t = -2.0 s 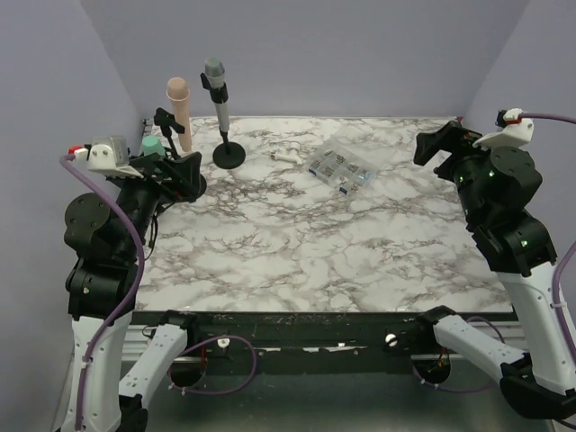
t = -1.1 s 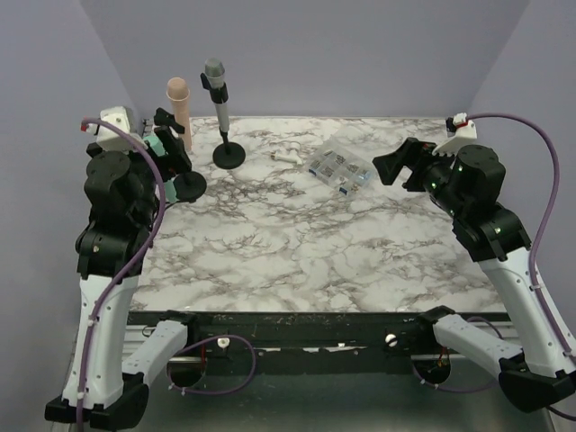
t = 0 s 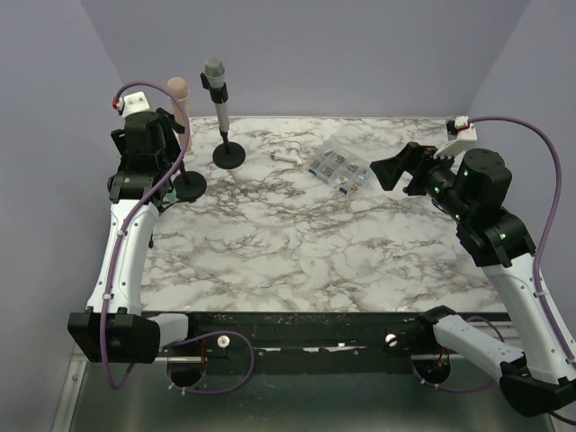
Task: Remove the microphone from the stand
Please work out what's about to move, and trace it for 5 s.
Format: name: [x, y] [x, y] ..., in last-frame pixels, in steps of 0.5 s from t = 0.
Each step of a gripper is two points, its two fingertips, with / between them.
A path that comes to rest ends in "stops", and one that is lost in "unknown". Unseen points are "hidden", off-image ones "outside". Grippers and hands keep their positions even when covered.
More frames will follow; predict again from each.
mint green microphone: [160, 169] [158, 166] [137, 138] [153, 132] [245, 192] [293, 221] [303, 227] [320, 229] [343, 226] [368, 229] [381, 237]
robot's left gripper: [140, 153]/[166, 144] [141, 145]/[158, 140] [108, 110]/[129, 104] [131, 116]/[153, 114] [247, 176]/[256, 177] [286, 194]/[293, 194] [297, 198]/[304, 198] [297, 196]/[308, 197] [273, 192]/[293, 197] [246, 187]/[273, 193] [231, 186]/[261, 192]
robot's right gripper: [373, 162]/[403, 163] [374, 163]/[404, 163] [375, 163]/[405, 164] [371, 169]/[401, 170] [322, 201]/[340, 196] [303, 230]/[310, 224] [298, 238]/[302, 234] [301, 232]/[307, 229] [325, 225]/[336, 225] [379, 219]/[389, 226] [387, 239]/[398, 245]

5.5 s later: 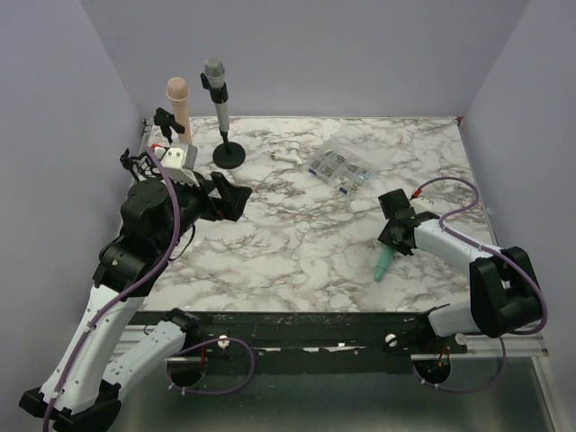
black tripod stand with ring mount: [154, 185] [154, 185] [154, 185] [154, 185] [154, 185] [154, 185] [154, 185] [162, 194] [213, 200] [275, 206] [312, 213]
robot's left gripper: [217, 182]/[250, 188] [193, 176]/[231, 180] [164, 182]/[203, 177] [138, 180]/[170, 160] [127, 192]/[135, 161] [135, 175]/[134, 150] [144, 159]/[143, 151] [154, 165]/[154, 162] [220, 172]/[220, 170] [287, 180]/[288, 178] [316, 183]/[316, 181]
robot's right gripper: [388, 241]/[399, 247] [388, 240]/[399, 247] [380, 231]/[406, 245] [364, 209]/[391, 220] [357, 202]/[382, 207] [356, 204]/[381, 205] [360, 201]/[386, 202] [361, 200]/[387, 200] [344, 213]/[365, 214] [328, 226]/[343, 234] [325, 224]/[333, 236]

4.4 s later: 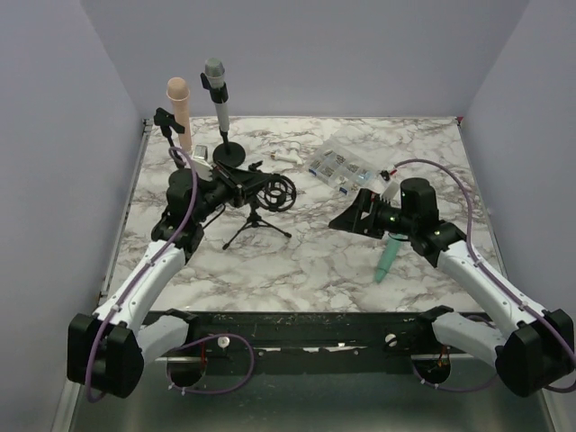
black tripod stand with ring mount: [264, 204] [309, 211] [322, 217] [322, 217] [322, 217] [322, 216] [321, 213] [320, 210] [320, 210] [320, 210] [320, 203]
robot's left gripper: [268, 176]/[268, 174] [312, 185]/[312, 183] [324, 192]/[325, 183] [304, 206]/[310, 194] [271, 210]/[290, 210] [265, 214]/[287, 218] [262, 214]/[285, 218] [260, 211]/[284, 215] [259, 210]/[283, 213] [257, 209]/[281, 211] [254, 208]/[279, 210]
robot's right gripper: [331, 223]/[348, 228] [326, 224]/[336, 236] [322, 227]/[328, 240] [323, 227]/[326, 240] [311, 217]/[311, 230] [309, 219]/[309, 224] [307, 215]/[309, 218] [306, 212]/[310, 213] [306, 220]/[315, 226] [305, 212]/[307, 221] [305, 208]/[307, 211]

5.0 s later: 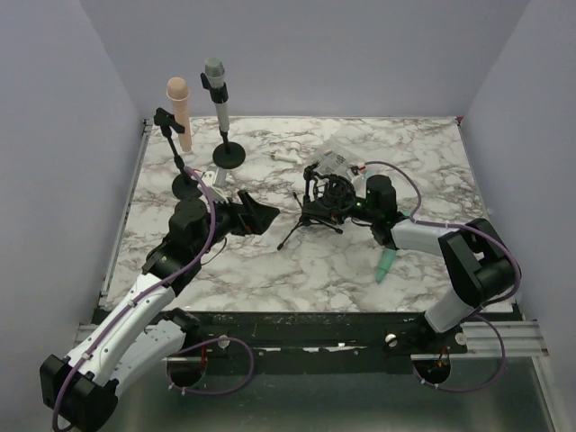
black tripod stand with ring mount: [320, 203] [320, 201] [300, 213] [308, 208] [316, 203] [321, 201] [322, 201] [324, 201] [316, 199] [290, 196] [241, 201]
robot's left gripper: [254, 208]/[279, 209] [254, 207]/[278, 209] [257, 206]/[280, 209] [281, 188]/[302, 193] [292, 195]/[316, 203] [298, 187]/[316, 200] [291, 223]/[310, 234] [294, 222]/[309, 229] [295, 221]/[300, 223] [275, 227]/[275, 228] [243, 231]/[244, 231]
robot's right gripper: [305, 208]/[307, 211] [306, 206]/[310, 207] [311, 207]/[321, 216] [314, 212]/[321, 221] [342, 211]/[356, 217] [350, 213]/[366, 218] [353, 215]/[369, 219] [354, 214]/[371, 219] [354, 216]/[371, 221] stops

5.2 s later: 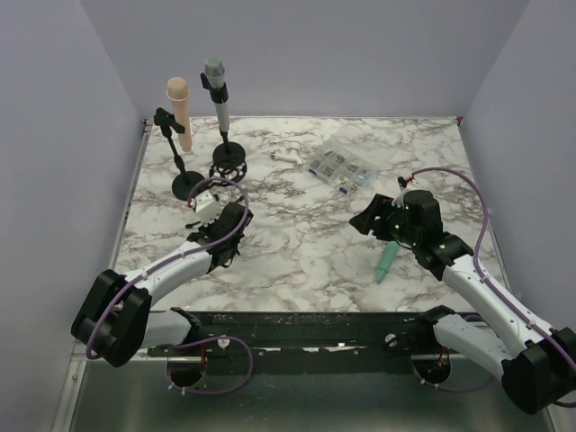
black tripod stand with ring mount: [218, 203] [154, 219] [136, 226] [156, 209] [165, 207] stops
peach microphone: [181, 112] [181, 112] [181, 112] [181, 112] [181, 112] [181, 112] [183, 111] [185, 111] [194, 113] [231, 127] [274, 151]
black round-base stand with clip: [182, 164] [182, 164] [182, 164] [182, 164] [182, 164] [182, 164] [182, 164] [182, 163] [187, 164] [207, 167] [246, 187]
robot's left gripper: [228, 232]/[228, 232] [188, 234]/[189, 233] [175, 233]/[175, 232] [168, 241]/[181, 219] [186, 199]/[206, 180] [151, 141]/[164, 119] [144, 121]/[151, 100] [151, 123]/[156, 106] [164, 116]/[165, 110] [194, 120]/[195, 114] [250, 143]/[251, 138]

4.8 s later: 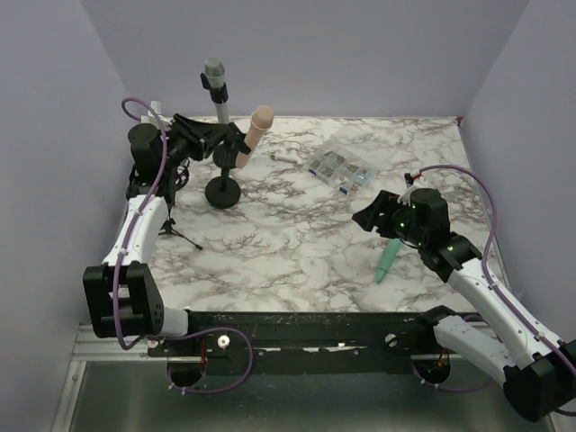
peach microphone: [254, 135] [298, 170] [316, 174] [317, 181] [318, 175] [319, 173] [319, 171] [316, 172] [310, 176] stops
black round-base stand with clip: [226, 172] [271, 205] [295, 206] [295, 211] [296, 209] [296, 208] [296, 208] [295, 209] [291, 210] stops
robot's left gripper: [225, 130]/[227, 125] [271, 161]/[272, 156] [291, 163]/[291, 158] [293, 171]/[293, 167] [289, 179]/[291, 169] [266, 186]/[278, 181] [260, 186]/[277, 188] [260, 163]/[272, 175] [268, 150]/[277, 181] [294, 159]/[294, 190] [293, 172]/[293, 183]
robot's right gripper: [355, 215]/[372, 219] [348, 219]/[365, 222] [338, 226]/[354, 226] [321, 225]/[340, 220] [311, 196]/[333, 186] [306, 178]/[330, 170] [310, 168]/[323, 164] [300, 177]/[312, 168] [298, 180]/[308, 170] stops

